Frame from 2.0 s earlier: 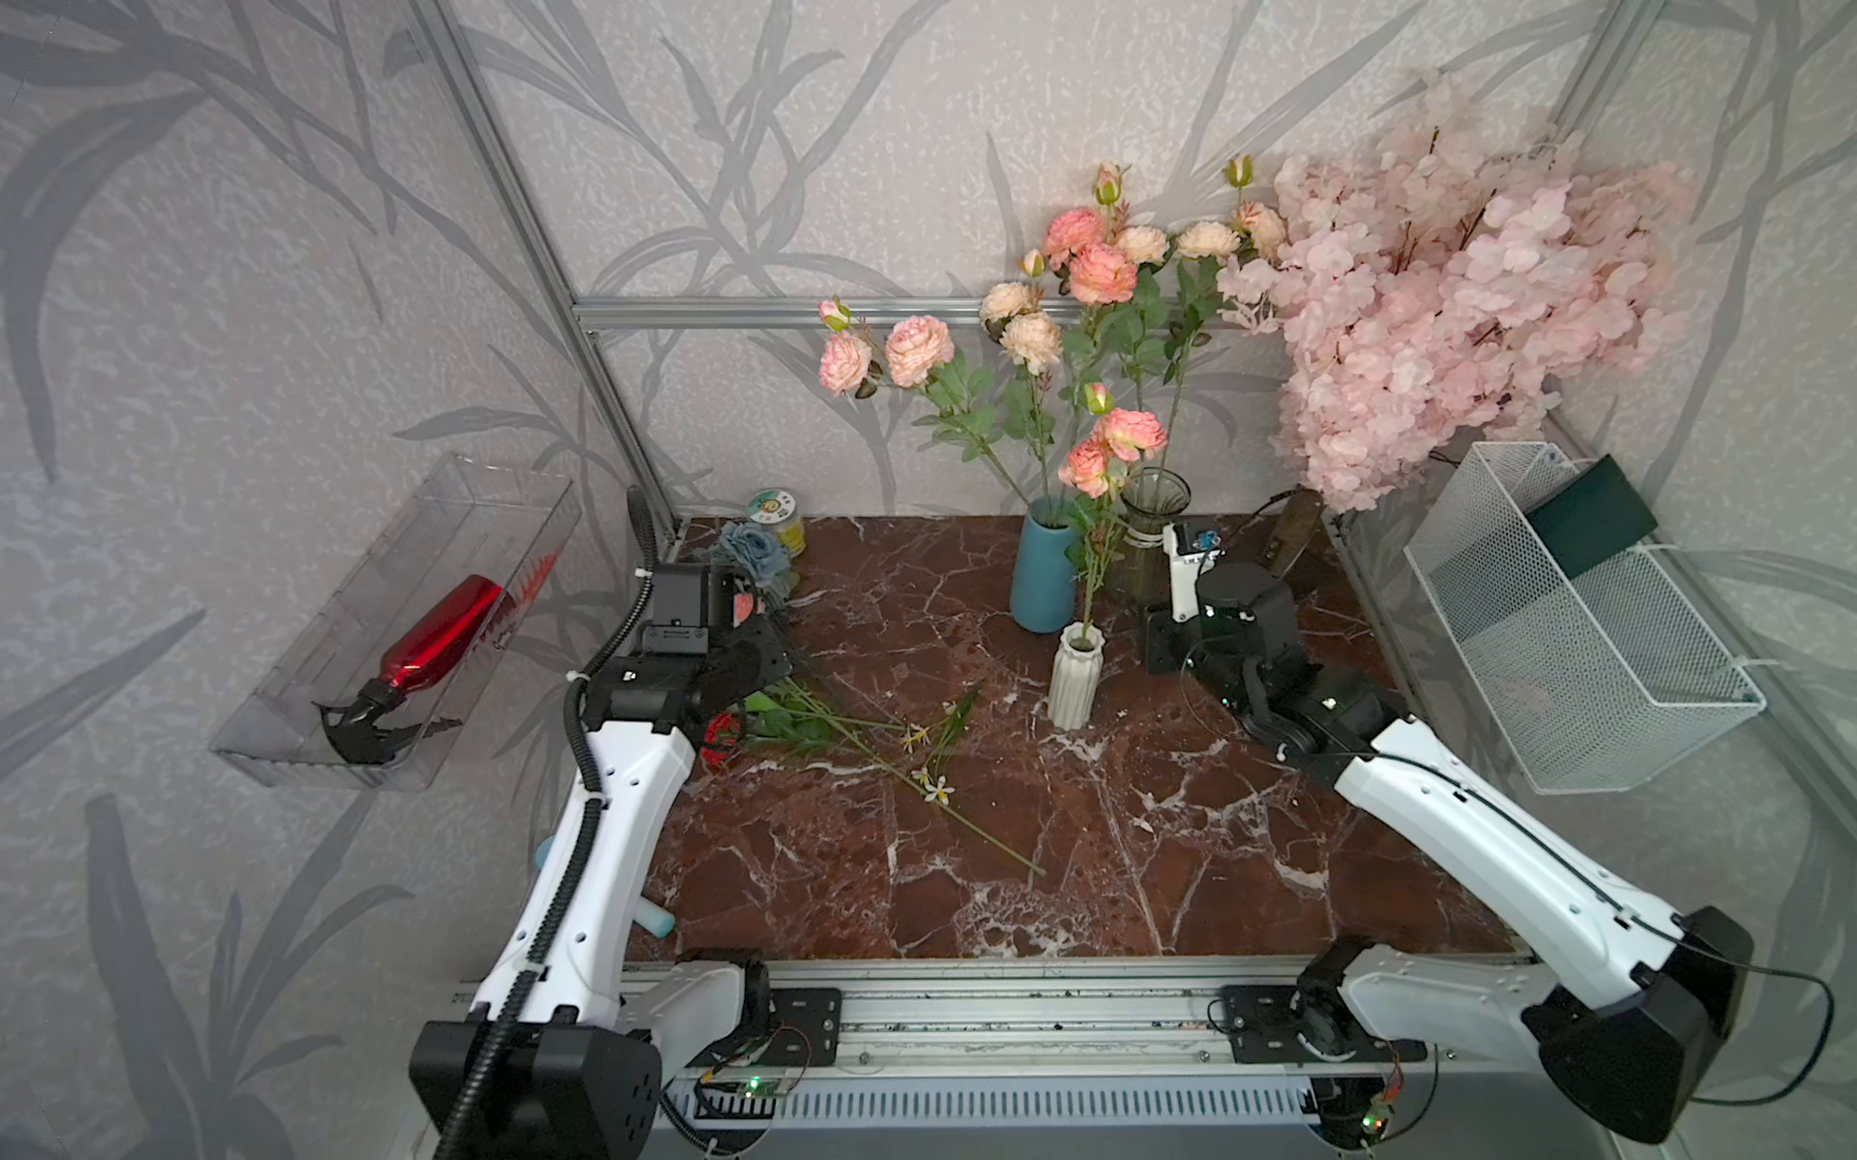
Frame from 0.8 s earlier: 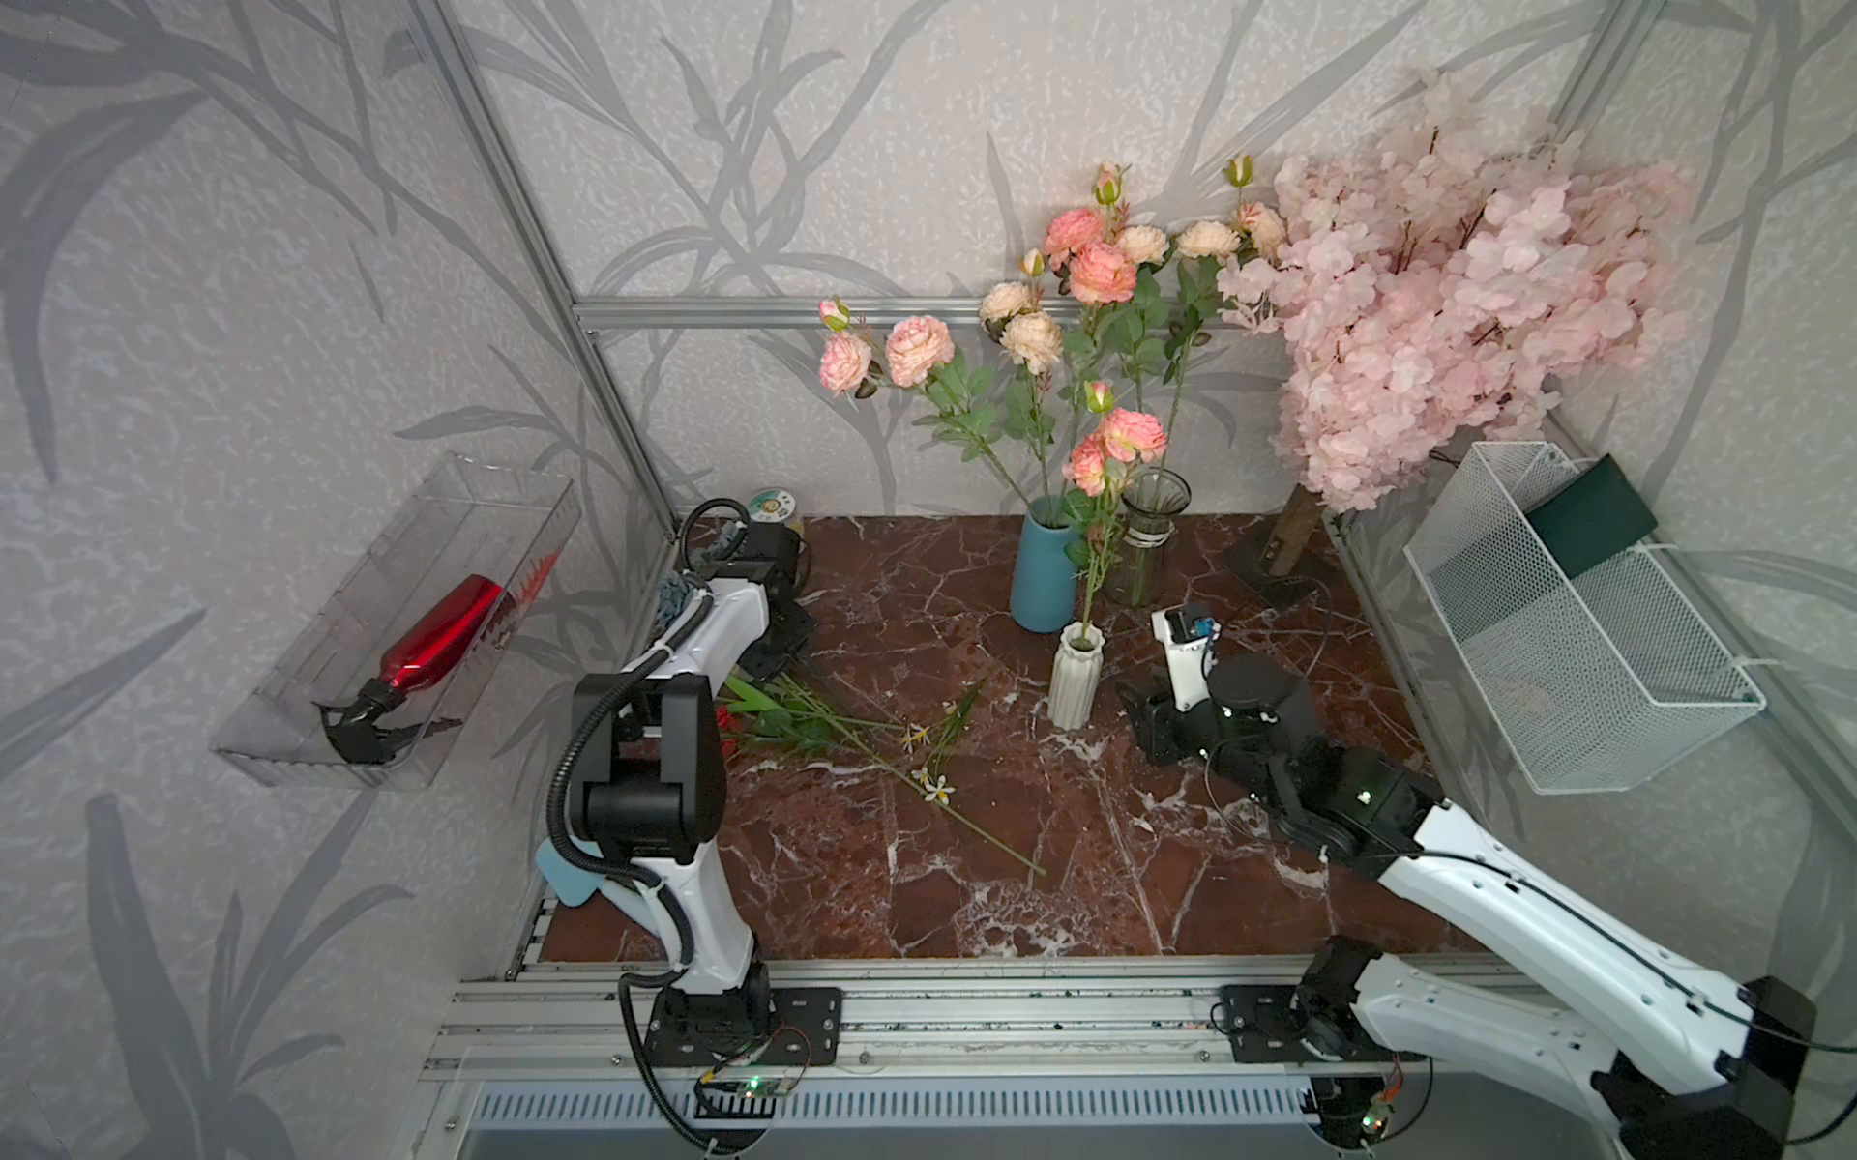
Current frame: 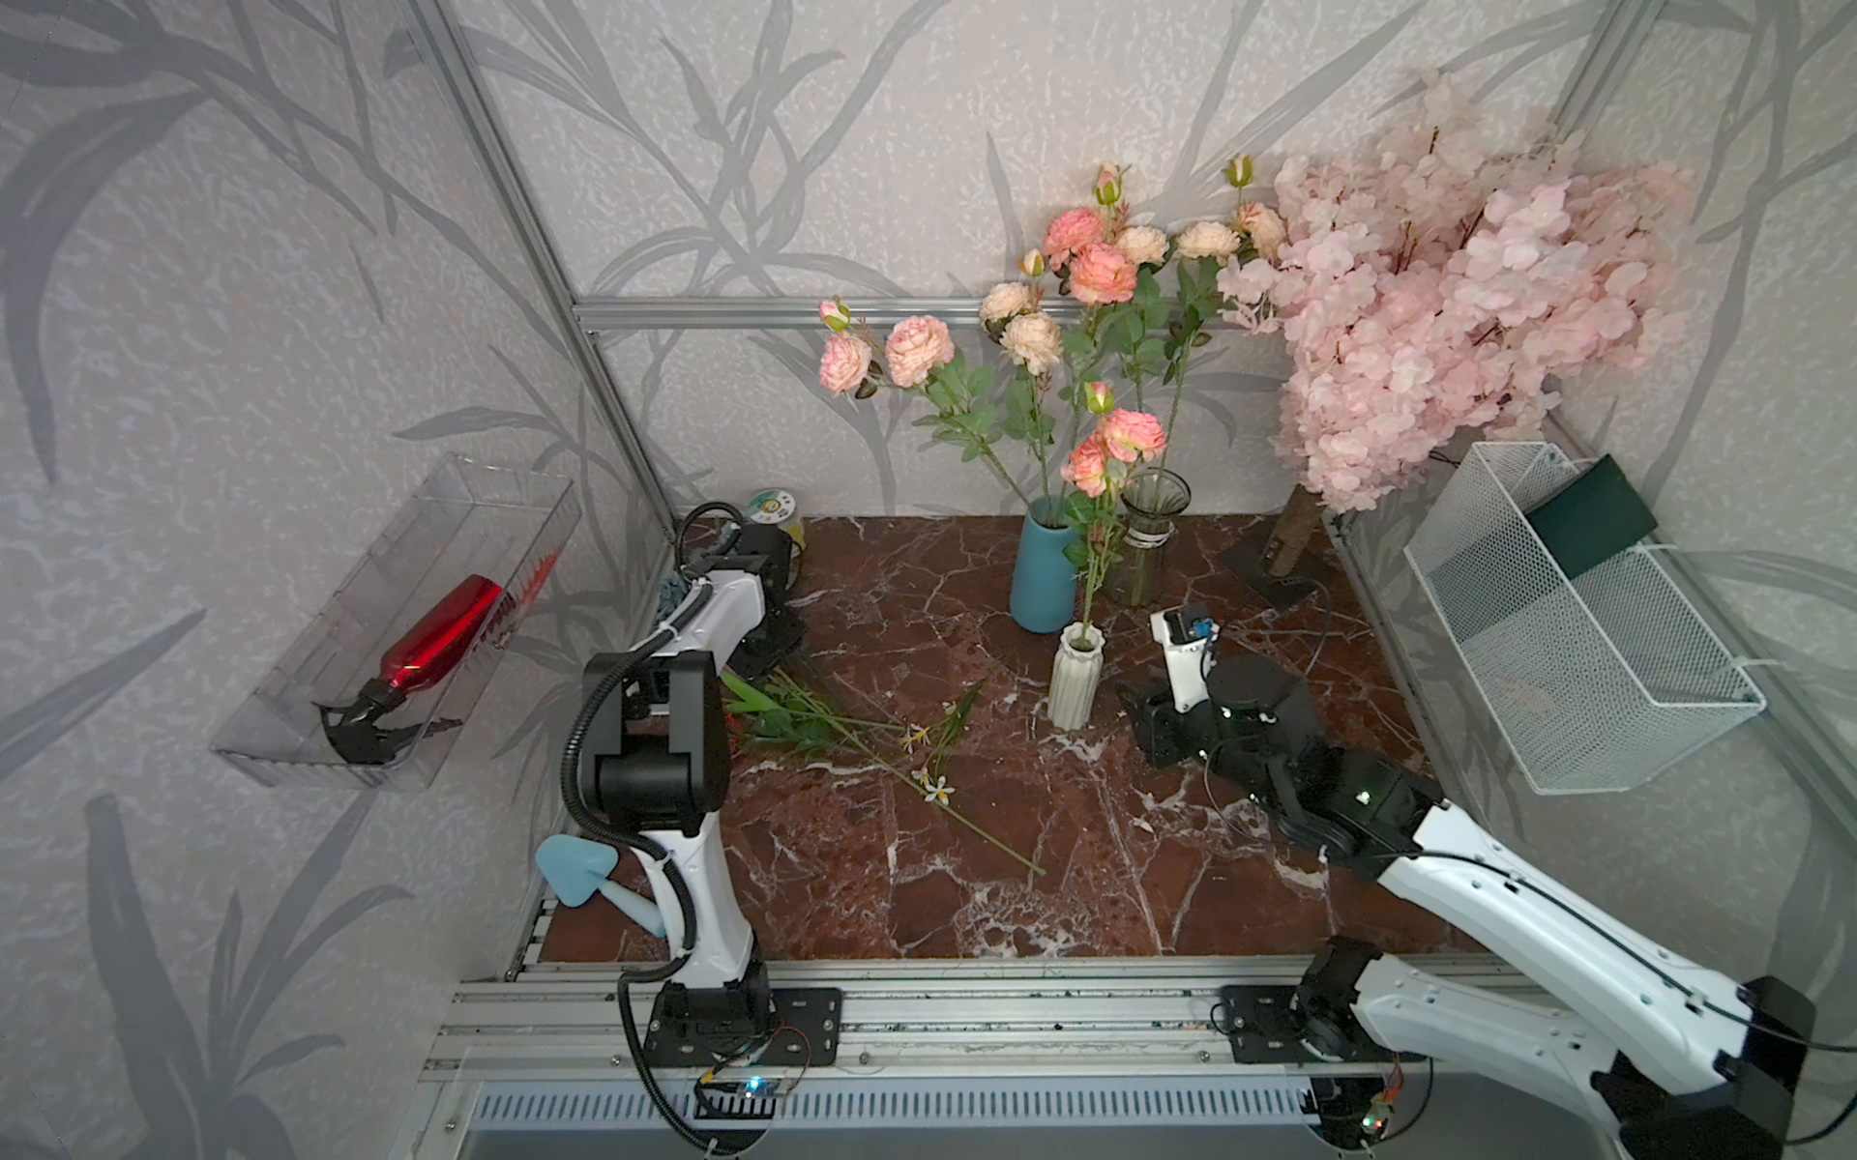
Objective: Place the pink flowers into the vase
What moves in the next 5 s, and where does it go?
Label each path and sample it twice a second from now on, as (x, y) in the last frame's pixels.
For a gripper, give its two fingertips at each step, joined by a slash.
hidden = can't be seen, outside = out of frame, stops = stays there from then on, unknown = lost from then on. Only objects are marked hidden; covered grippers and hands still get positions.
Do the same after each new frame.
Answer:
long pink rose stem: (847, 716) (847, 716) (847, 716) (836, 721) (826, 715) (824, 694) (822, 660) (821, 609) (821, 564) (823, 539) (837, 535)
left gripper: (789, 664)/(763, 670) (792, 664)/(772, 670) (789, 664)/(780, 670) (789, 654)/(780, 660) (787, 626)/(778, 632) (792, 615)/(783, 621) (802, 598)/(793, 604) (810, 557)/(801, 556) (808, 506)/(802, 498) (801, 473)/(793, 466) (815, 465)/(807, 460)
right gripper: (1114, 713)/(1132, 693) (1114, 713)/(1132, 693) (1114, 716)/(1132, 696) (1114, 716)/(1132, 696) (1114, 716)/(1132, 696) (1114, 714)/(1132, 692) (1111, 713)/(1128, 690) (1096, 713)/(1112, 690) (1051, 711)/(1068, 688) (975, 701)/(988, 676) (936, 685)/(944, 657)

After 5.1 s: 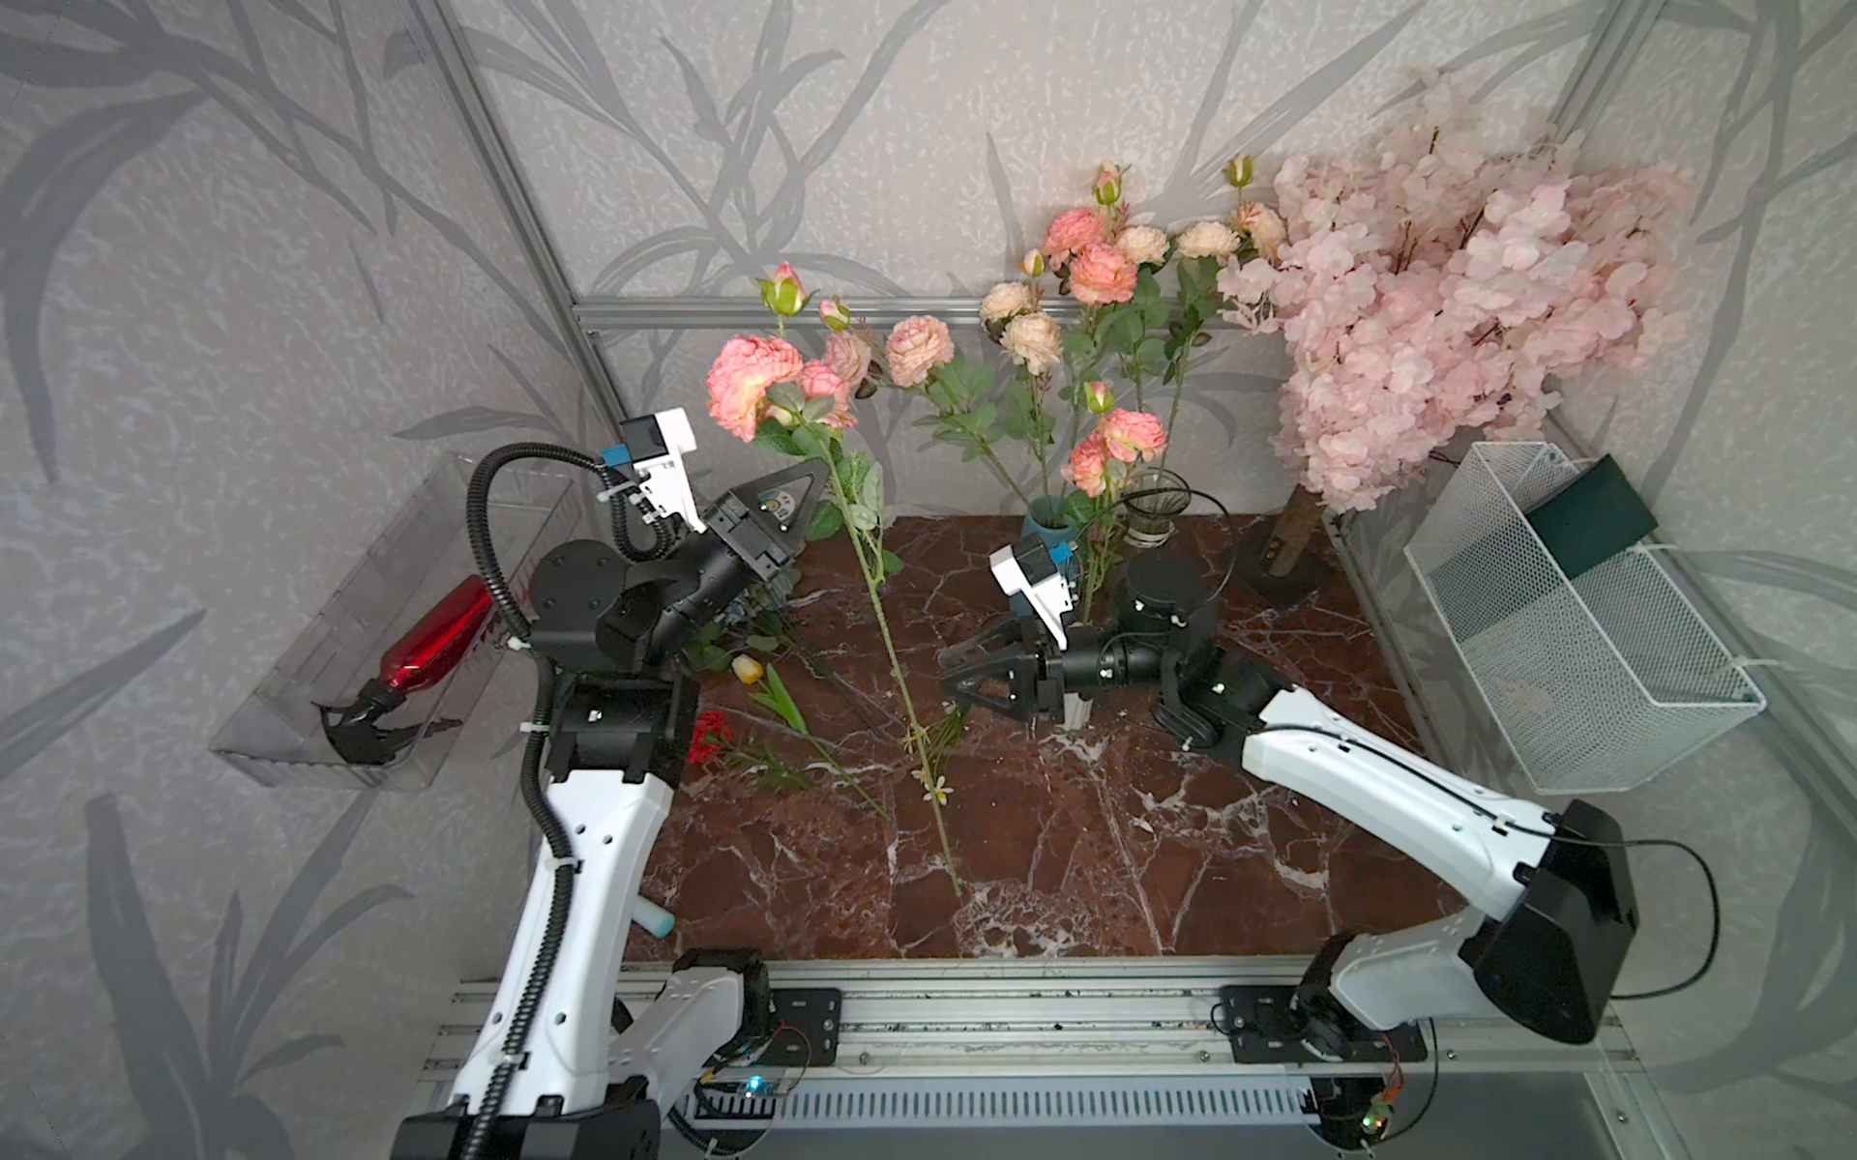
long pink rose stem: (841, 536) (853, 536) (873, 545) (885, 554) (939, 506) (971, 487) (991, 481) (1023, 467) (1009, 471) (1001, 488) (993, 509)
left gripper: (821, 467)/(812, 461) (841, 467)/(833, 461) (868, 473)/(859, 464) (882, 481)/(871, 464) (878, 533)/(866, 518) (882, 599)/(870, 583) (920, 647)/(910, 631) (971, 673)/(964, 654) (1016, 688)/(1010, 670) stops
right gripper: (934, 681)/(940, 652) (905, 670)/(908, 644) (908, 661)/(911, 652) (908, 658)/(911, 650) (948, 629)/(950, 621) (976, 611)/(978, 602) (995, 600)/(997, 591) (1010, 590)/(1013, 582) (999, 586)/(1002, 578) (992, 591)/(995, 580) (991, 602)/(995, 589)

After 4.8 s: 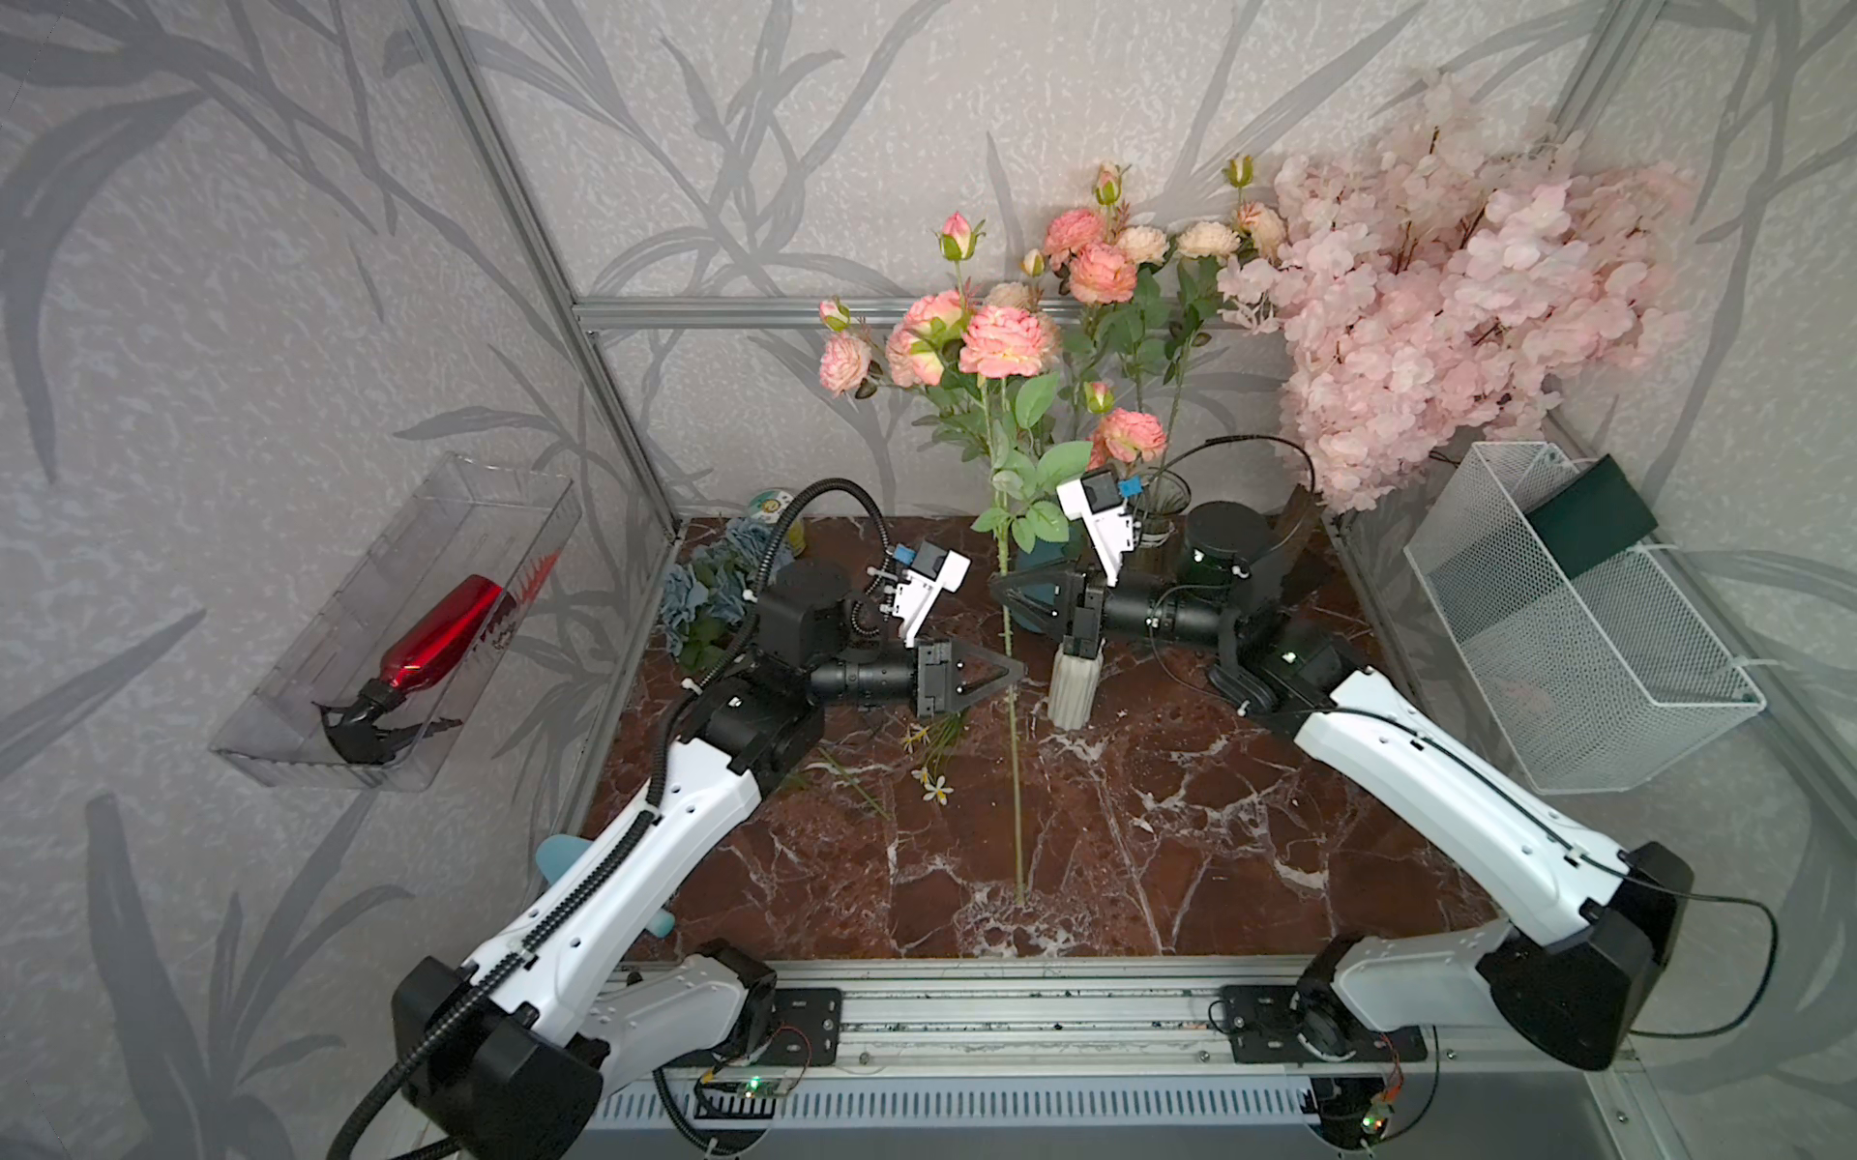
long pink rose stem: (998, 499) (985, 524) (979, 538) (982, 533) (992, 528) (1059, 481) (1077, 449) (1214, 401) (1245, 378) (1162, 360) (1117, 339)
left gripper: (1024, 673)/(1018, 664) (1021, 680)/(1017, 671) (1018, 684)/(1016, 676) (1018, 683)/(1016, 675) (1024, 687)/(1021, 673) (960, 647)/(955, 629) (882, 626)/(873, 606) (859, 634)/(850, 612) (843, 638)/(834, 615) stops
right gripper: (989, 594)/(992, 583) (993, 613)/(998, 597) (993, 623)/(999, 607) (987, 622)/(992, 610) (995, 626)/(998, 618) (1039, 626)/(1042, 618) (1074, 629)/(1079, 621) (1150, 589)/(1157, 583) (1164, 561)/(1172, 555) (1113, 536)/(1122, 531) (1089, 517)/(1098, 512)

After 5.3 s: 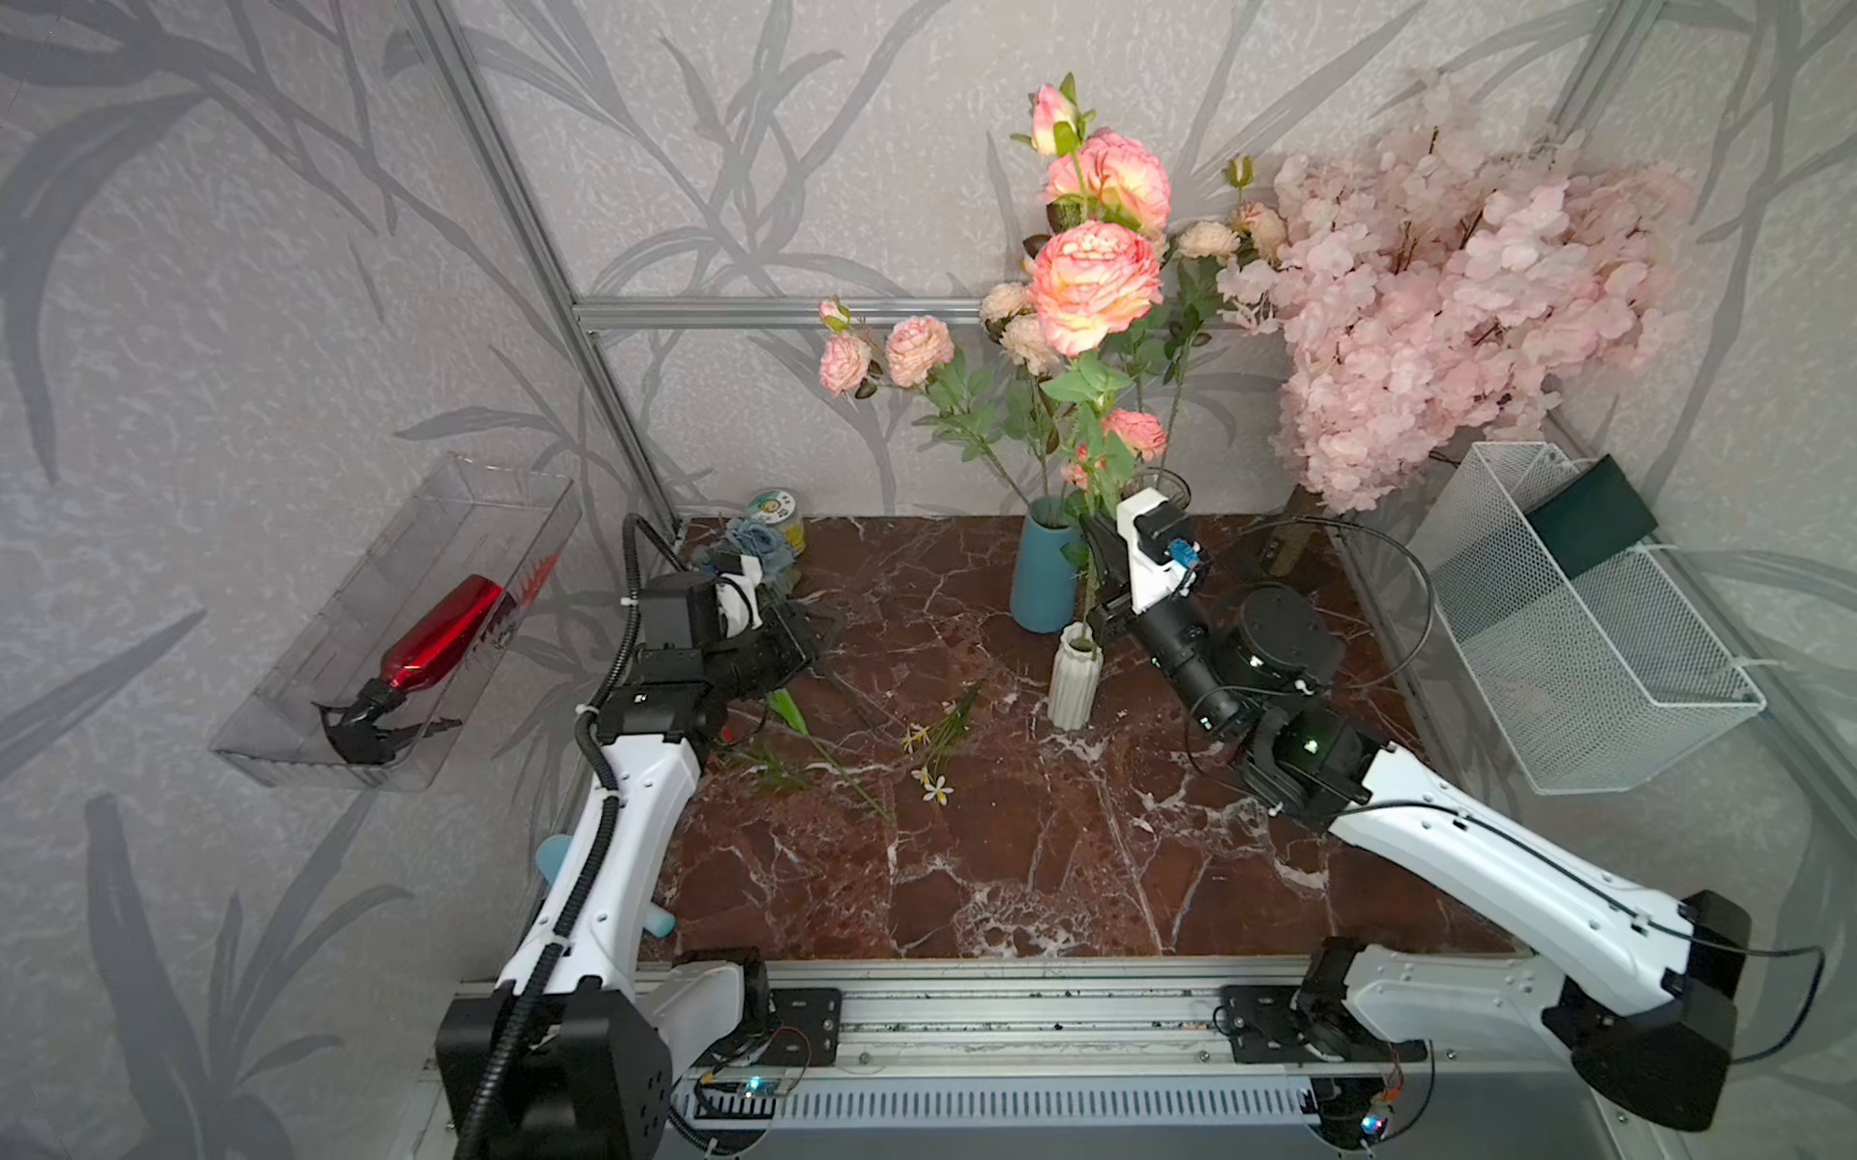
long pink rose stem: (1094, 348) (1094, 336) (1105, 357) (1045, 415) (1024, 464) (1034, 474) stops
short pink rose stem: (1105, 519) (1105, 519) (1105, 519) (1108, 519) (1123, 528) (1168, 550) (1168, 552) (1156, 537) stops
right gripper: (1082, 519)/(1091, 513) (1077, 510)/(1085, 505) (1082, 502)/(1091, 496) (1050, 542)/(1059, 536) (1048, 571)/(1056, 565) (1055, 576)/(1065, 571) (1062, 584)/(1076, 577) (1068, 591)/(1091, 582) (1091, 612)/(1114, 601) (1123, 662)/(1145, 648) (1161, 713)/(1182, 696)

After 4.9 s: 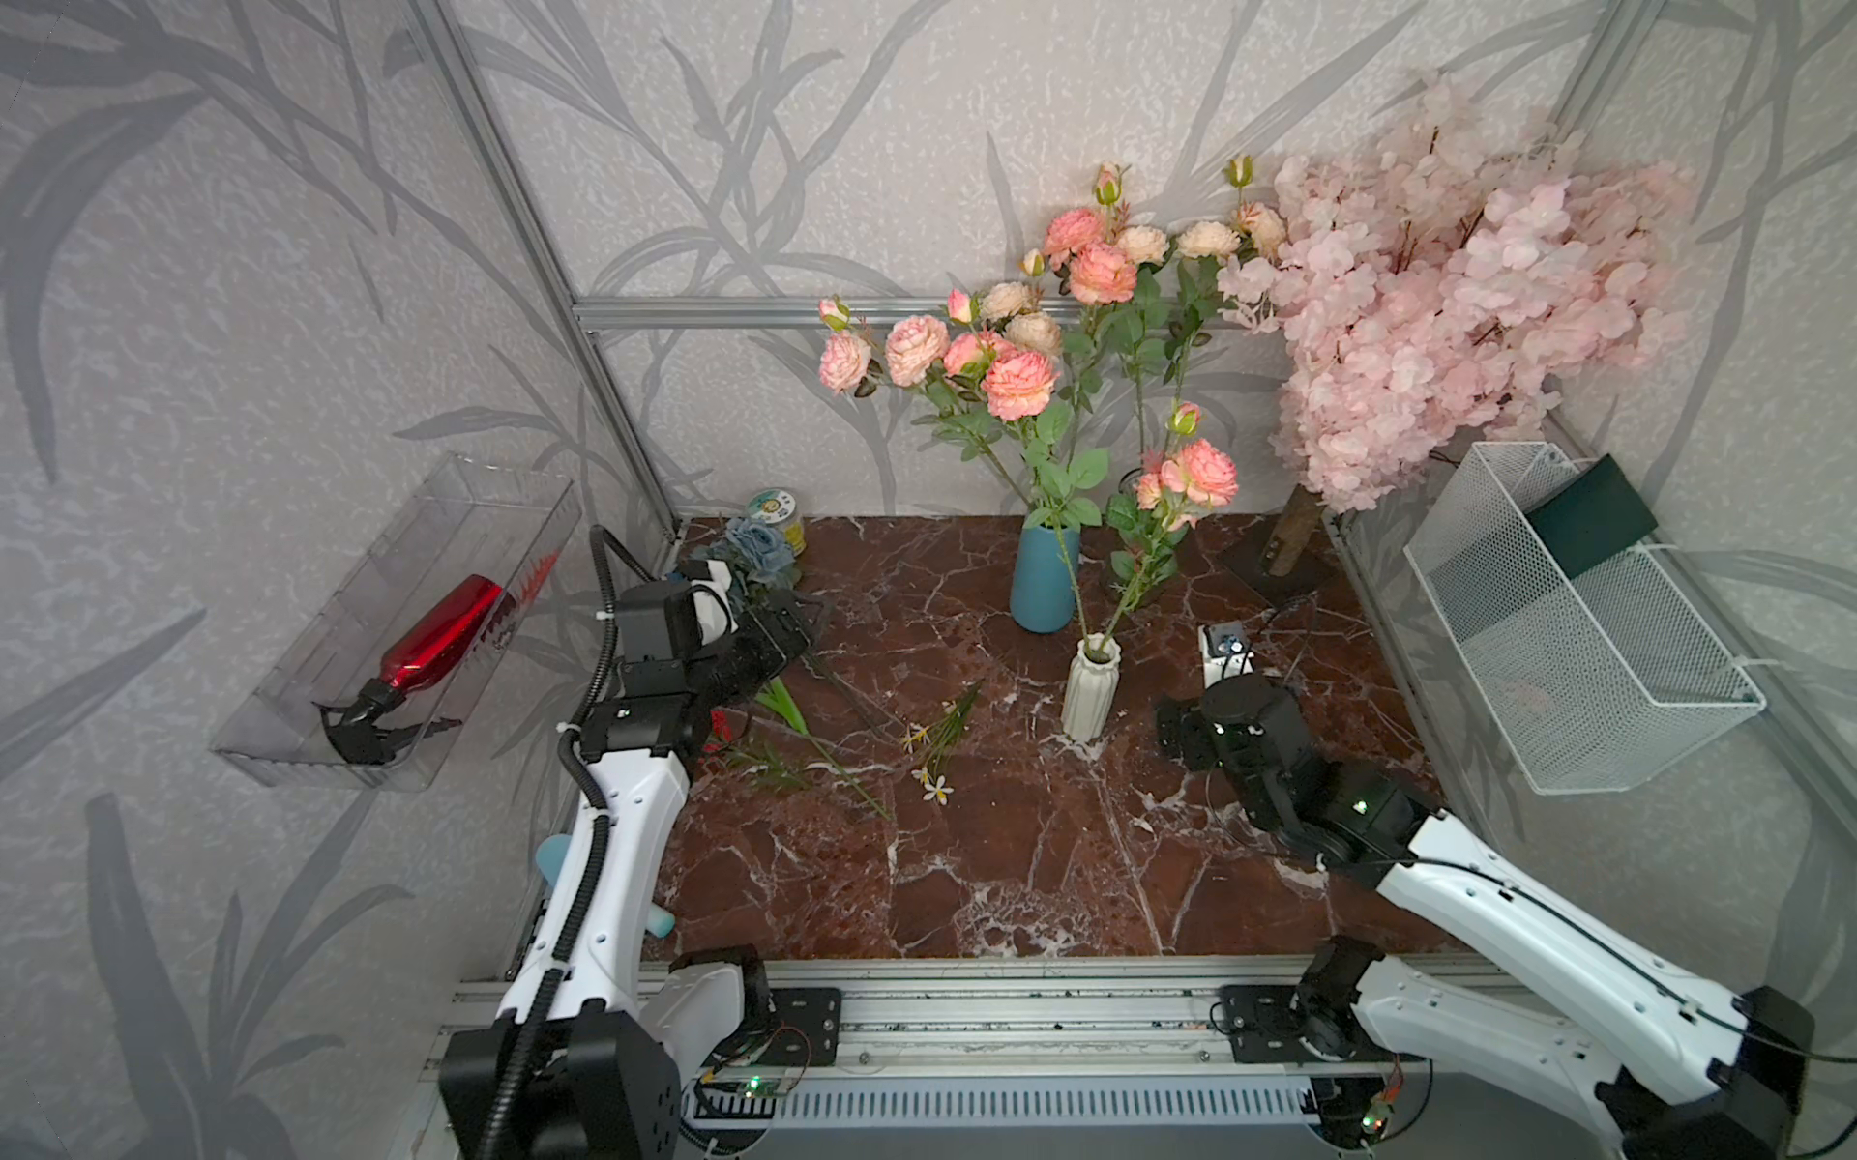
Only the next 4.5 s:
left gripper: (830, 626)/(818, 603) (830, 615)/(818, 594) (839, 638)/(824, 618) (835, 662)/(816, 646) (831, 686)/(809, 674) (827, 710)/(801, 702) stops
right gripper: (1155, 716)/(1175, 699) (1184, 699)/(1210, 684) (1230, 670)/(1259, 658) (1227, 681)/(1256, 672) (1224, 693)/(1253, 685) (1222, 705)/(1251, 699) (1212, 699)/(1241, 693) (1202, 691)/(1231, 685) stops

